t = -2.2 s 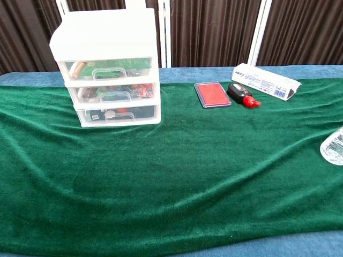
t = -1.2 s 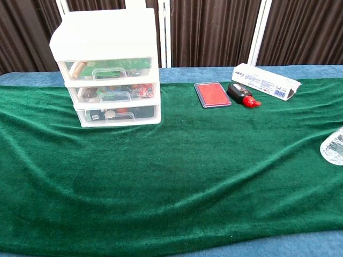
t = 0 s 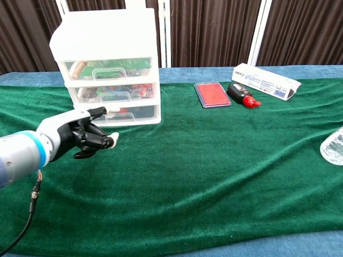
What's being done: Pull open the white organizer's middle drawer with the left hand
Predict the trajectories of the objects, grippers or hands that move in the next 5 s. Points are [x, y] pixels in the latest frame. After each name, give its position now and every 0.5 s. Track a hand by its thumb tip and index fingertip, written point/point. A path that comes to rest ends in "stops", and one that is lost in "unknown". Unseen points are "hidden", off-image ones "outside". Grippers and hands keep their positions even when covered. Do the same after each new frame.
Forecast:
left robot hand: [117, 134]/[119, 110] [126, 130]/[124, 108] [128, 130]/[125, 111] [130, 133]/[126, 117] [131, 134]/[127, 119] [133, 133]/[129, 119] [136, 131]/[131, 119] [138, 133]/[132, 119] [141, 137]/[136, 121] [138, 136]/[135, 121] [136, 134]/[132, 120]

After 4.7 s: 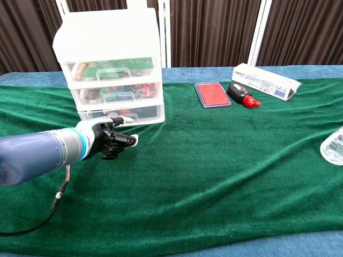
left robot hand: [136, 135]/[132, 120] [136, 133]/[132, 120] [139, 133]/[134, 120] [141, 134]/[136, 120] [143, 138]/[139, 123] [144, 141]/[144, 124] [131, 133]/[135, 107] [124, 129]/[129, 102] [123, 129]/[129, 108] [124, 130]/[129, 110] [125, 134]/[131, 115]

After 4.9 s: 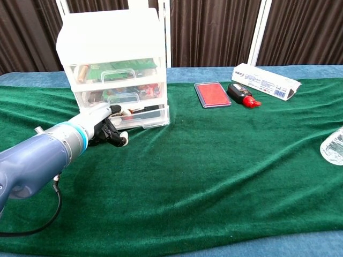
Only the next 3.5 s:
clear plastic drawer with stationery: [125, 117] [126, 120] [127, 125] [128, 130] [129, 133] stops
left robot hand: [125, 133]/[130, 114] [128, 136]/[134, 119] [130, 144]/[139, 127] [130, 151]/[140, 135] [129, 156]/[140, 140] [128, 158]/[140, 142] [128, 147]/[137, 112] [109, 132]/[121, 85]

